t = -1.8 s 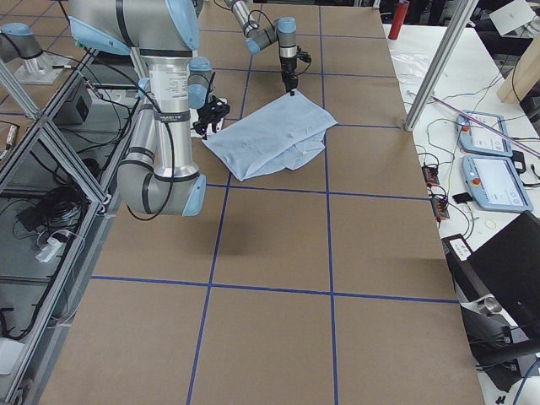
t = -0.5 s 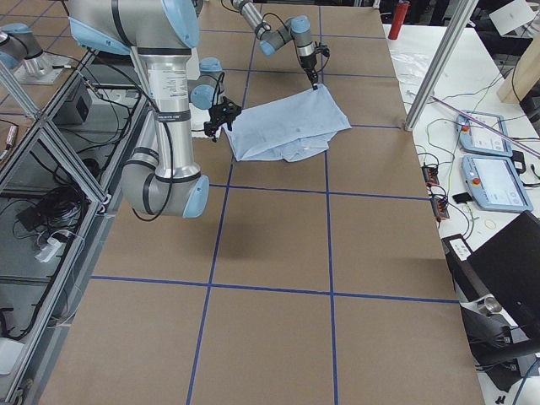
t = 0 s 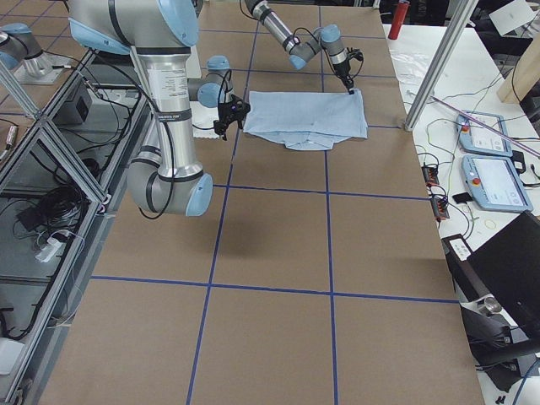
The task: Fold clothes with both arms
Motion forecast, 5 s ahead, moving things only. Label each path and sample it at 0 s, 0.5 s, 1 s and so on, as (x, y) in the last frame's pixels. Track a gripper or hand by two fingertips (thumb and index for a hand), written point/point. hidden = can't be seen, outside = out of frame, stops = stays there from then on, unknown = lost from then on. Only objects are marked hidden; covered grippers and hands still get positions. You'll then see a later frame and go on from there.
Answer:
human hand: outside outside outside outside outside (518, 14)/(511, 13) (512, 15)/(504, 15) (503, 16)/(495, 19) (492, 19)/(484, 20) (481, 21)/(473, 21) (484, 24)/(475, 23)
robot's left gripper: (351, 94)/(351, 94) (350, 84)/(353, 87) (342, 74)/(344, 77) (341, 72)/(343, 75) (338, 69)/(341, 71) (338, 68)/(340, 70) (338, 64)/(341, 67) (338, 62)/(341, 65) (337, 61)/(340, 63) stops
robot's right gripper: (240, 130)/(226, 140) (254, 125)/(241, 136) (254, 128)/(247, 139) (253, 125)/(250, 136) (254, 124)/(254, 134) (260, 129)/(261, 138) (263, 138)/(265, 148) (264, 139)/(266, 149) (269, 125)/(261, 138) (262, 118)/(246, 128) (261, 120)/(244, 126)

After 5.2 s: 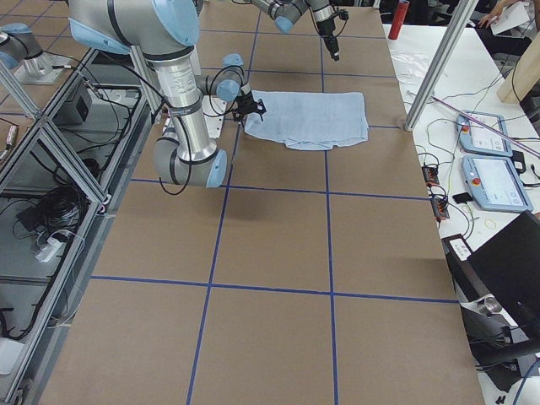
robot's left gripper: (335, 59)/(338, 61) (335, 59)/(338, 61) (335, 59)/(338, 61) (335, 59)/(338, 61) (335, 59)/(338, 61) (335, 59)/(338, 61) (331, 63)/(335, 64) (297, 80)/(302, 81) (263, 91)/(269, 93) (250, 90)/(256, 94) (248, 92)/(254, 95)
robot's right gripper: (262, 121)/(244, 127) (260, 122)/(243, 127) (258, 123)/(242, 128) (254, 125)/(242, 128) (254, 124)/(244, 127) (252, 126)/(251, 127) stops

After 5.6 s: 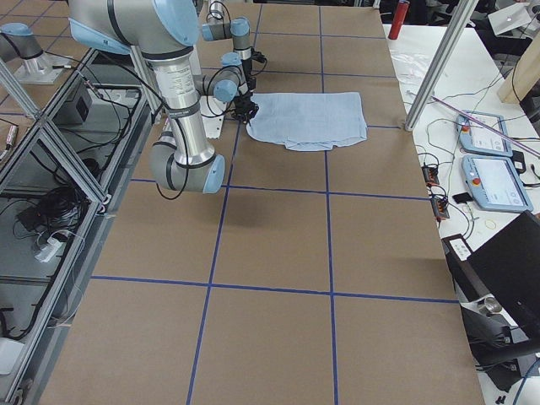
light blue shirt: (306, 120) (306, 120) (304, 120) (299, 120) (294, 121) (292, 121) (298, 121) (305, 122) (311, 122) stops
robot's left gripper: (245, 93)/(251, 97) (245, 95)/(250, 98) (252, 95)/(252, 95) (253, 91)/(253, 91) (236, 85)/(236, 85) (250, 74)/(250, 74) (283, 73)/(283, 73) (311, 79)/(311, 79) (332, 88)/(333, 88) (343, 94)/(343, 94) (347, 91)/(351, 92)
robot's right gripper: (249, 126)/(249, 126) (249, 126)/(249, 126) (249, 126)/(249, 126) (247, 125)/(246, 125) (233, 116)/(233, 116) (245, 109)/(245, 109) (275, 104)/(274, 104) (309, 108)/(309, 108) (334, 116)/(334, 116) (343, 121)/(343, 121) (353, 124)/(347, 128)

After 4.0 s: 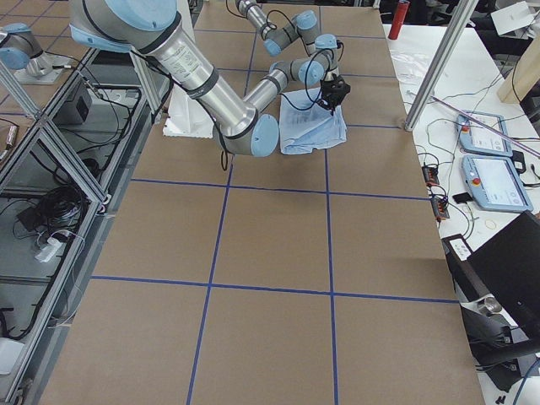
robot's left gripper: (332, 88)/(332, 88) (342, 93)/(342, 93) (347, 91)/(350, 92) (352, 79)/(356, 81) (346, 48)/(345, 51) (338, 17)/(335, 20) outside/(321, 2) outside stops
robot's right gripper: (333, 115)/(333, 115) (343, 121)/(343, 121) (352, 124)/(346, 128) (370, 127)/(358, 139) (369, 163)/(363, 180) (351, 209)/(352, 233) (322, 235)/(323, 262) (306, 239)/(305, 267) stops

